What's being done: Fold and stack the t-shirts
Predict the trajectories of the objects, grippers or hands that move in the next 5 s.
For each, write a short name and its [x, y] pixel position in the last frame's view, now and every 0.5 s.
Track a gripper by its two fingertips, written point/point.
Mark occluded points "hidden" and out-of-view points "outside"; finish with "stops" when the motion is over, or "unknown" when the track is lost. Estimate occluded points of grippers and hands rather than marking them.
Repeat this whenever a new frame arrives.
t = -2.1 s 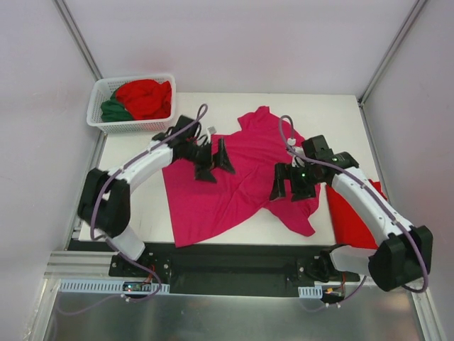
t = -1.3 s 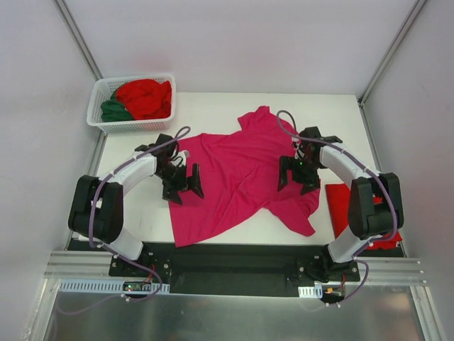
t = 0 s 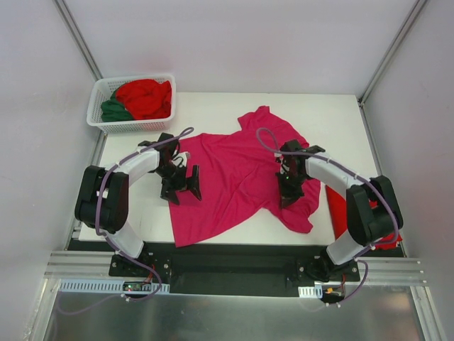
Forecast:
robot's left gripper: [179, 203]/[201, 199] [181, 198]/[202, 193] [182, 197]/[203, 192] [172, 183]/[195, 181] [184, 207]/[207, 207] [178, 225]/[202, 225] [181, 227]/[205, 228] [175, 224]/[200, 226] [195, 216]/[218, 216] [195, 229]/[216, 223] [160, 219]/[184, 214]
robot's right gripper: [281, 207]/[281, 207] [273, 241]/[273, 241] [257, 211]/[280, 205] [267, 192]/[289, 195] [273, 183]/[294, 189] [272, 188]/[292, 194] [278, 181]/[297, 189] [278, 176]/[297, 184] [275, 171]/[294, 179] stops

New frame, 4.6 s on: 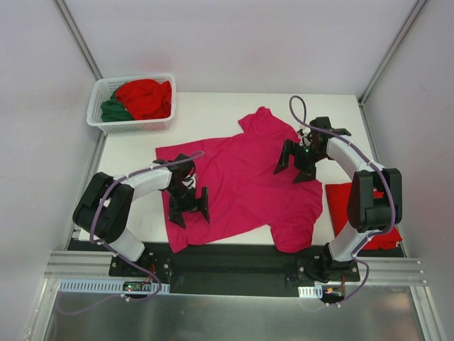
magenta t-shirt: [242, 183] [241, 183] [240, 183] [240, 183] [232, 183] [231, 183] [231, 183] [231, 183] [230, 183] [227, 183] [226, 183]
robot's left gripper: [185, 227]/[208, 221] [161, 214]/[185, 210] [168, 230]/[194, 226] [164, 226]/[189, 226] [140, 211]/[166, 213] [156, 181]/[182, 177] [167, 172]/[189, 173] [171, 152]/[193, 153] [163, 148]/[184, 148] [156, 149]/[178, 148] [154, 148]/[176, 146]
robot's right gripper: [275, 173]/[293, 181] [273, 173]/[292, 181] [273, 173]/[291, 182] [273, 176]/[292, 185] [273, 176]/[292, 185] [273, 175]/[291, 184] [267, 171]/[285, 176] [268, 175]/[287, 177] [270, 173]/[290, 176] [272, 175]/[292, 178] [275, 183]/[296, 185]

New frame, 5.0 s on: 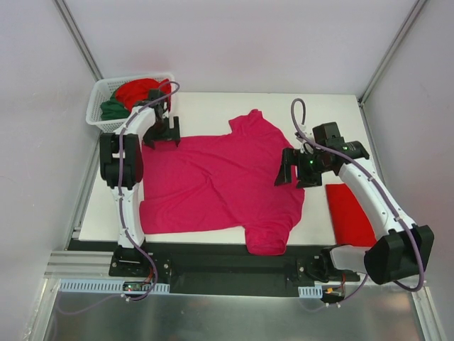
magenta t-shirt: [226, 183] [226, 183] [226, 183] [227, 183] [232, 181] [243, 178] [243, 178] [243, 178] [244, 177] [245, 176] [249, 175]
robot's left gripper: [154, 147]/[176, 145] [168, 151]/[192, 148] [169, 182]/[189, 176] [168, 184]/[188, 178] [168, 184]/[188, 177] [168, 184]/[188, 177] [168, 184]/[188, 177] [167, 185]/[186, 178] [168, 186]/[186, 178] [168, 188]/[187, 180] [167, 190]/[186, 183]
robot's right gripper: [275, 184]/[296, 186] [264, 152]/[284, 155] [248, 146]/[265, 149] [259, 142]/[276, 149] [270, 138]/[286, 148] [282, 138]/[299, 148] [256, 144]/[272, 151] [253, 139]/[269, 148] [273, 138]/[289, 148] [278, 136]/[294, 146] [280, 143]/[296, 153]

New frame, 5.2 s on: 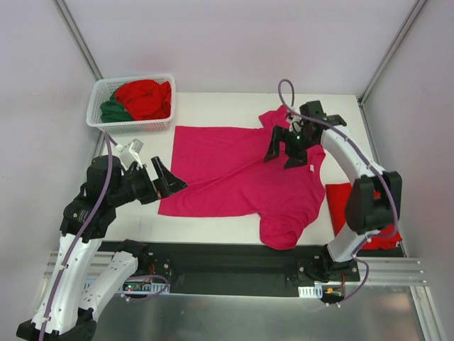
robot's left gripper: [167, 190]/[186, 183] [170, 191]/[189, 184] [172, 191]/[191, 185] [172, 192]/[191, 186] [173, 191]/[192, 186] [176, 191]/[194, 186] [177, 192]/[195, 187] [177, 192]/[195, 188] [177, 194]/[195, 190] stops
robot's right gripper: [266, 161]/[285, 167] [275, 201]/[296, 203] [276, 213]/[297, 216] [280, 217]/[302, 219] [276, 227]/[300, 224] [287, 241]/[311, 232] [292, 239]/[296, 237] [288, 241]/[288, 241] [287, 257]/[287, 257] [275, 257]/[291, 243] [272, 247]/[278, 241]

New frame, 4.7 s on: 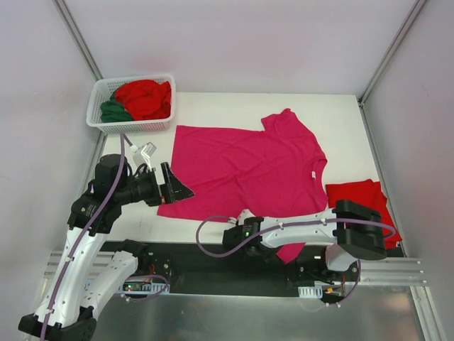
robot's right gripper: [274, 252]/[282, 243] [266, 247]/[272, 240] [263, 245]/[270, 237] [262, 240]/[266, 236] [261, 239]/[262, 238] [255, 247]/[259, 242] [256, 246]/[260, 241] [259, 242]/[259, 242] [253, 241]/[253, 241] [250, 243]/[251, 242] [248, 247]/[251, 243]

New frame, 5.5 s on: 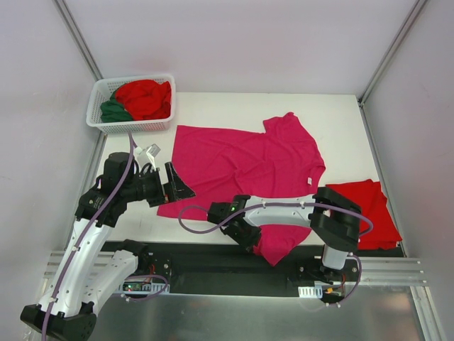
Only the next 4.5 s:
robot's left gripper: [176, 198]/[195, 192] [177, 198]/[195, 192] [177, 198]/[195, 192] [177, 198]/[195, 192] [177, 198]/[195, 192] [177, 198]/[195, 192] [185, 160]/[206, 154] [166, 154]/[186, 142] [154, 177]/[172, 161] [155, 170]/[173, 154]
robot's right gripper: [252, 250]/[255, 246] [249, 247]/[254, 242] [250, 245]/[253, 240] [250, 242]/[251, 240] [247, 240]/[247, 240] [240, 250]/[248, 234] [253, 210]/[269, 200] [220, 209]/[239, 196] [203, 227]/[218, 213] [193, 241]/[207, 228]

